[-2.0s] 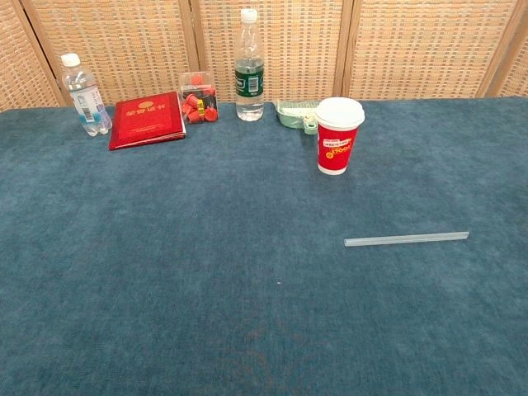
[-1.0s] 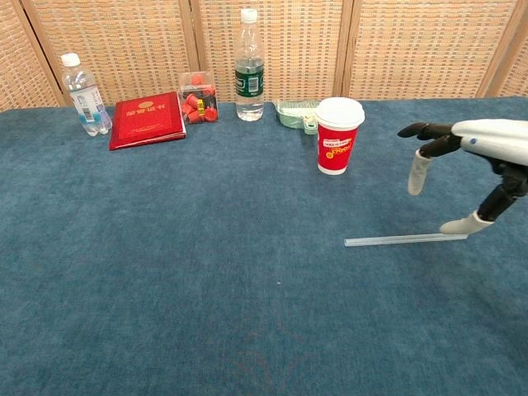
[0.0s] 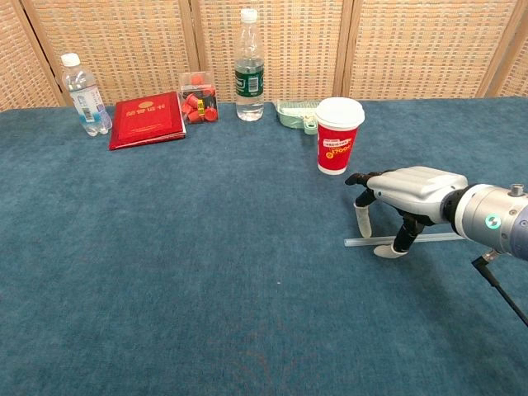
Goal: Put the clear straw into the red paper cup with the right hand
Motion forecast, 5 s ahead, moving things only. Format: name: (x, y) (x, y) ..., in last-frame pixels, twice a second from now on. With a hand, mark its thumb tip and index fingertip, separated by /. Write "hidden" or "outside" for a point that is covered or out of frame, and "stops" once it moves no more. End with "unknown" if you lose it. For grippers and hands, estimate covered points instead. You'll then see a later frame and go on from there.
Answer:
clear plastic straw: (407, 239) (407, 239) (410, 242) (398, 209) (391, 43) (370, 2) hidden (331, 37) (325, 44) (323, 52) (320, 54)
right five-fingered robot hand: (375, 251)/(366, 237) (381, 249)/(372, 235) (385, 249)/(386, 240) (374, 214)/(375, 205) (368, 15)/(372, 3) outside outside (322, 4)/(325, 3) (313, 15)/(317, 10) (309, 26)/(313, 20) (305, 30)/(310, 24)

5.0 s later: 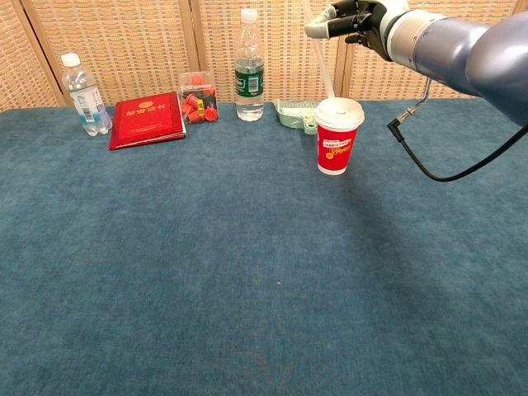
clear plastic straw: (320, 54) (321, 58) (321, 58) (321, 61) (326, 68) (331, 79) (333, 83) (334, 94) (336, 105) (339, 114) (342, 123)
right five-fingered robot hand: (305, 30)/(310, 24) (307, 35)/(312, 28) (306, 36)/(311, 29) (307, 39)/(312, 33) (312, 48)/(317, 42) (317, 62)/(322, 55) (319, 67)/(323, 60) (318, 69)/(319, 62) (319, 72)/(317, 64) (321, 78)/(319, 69) (328, 78)/(327, 49)

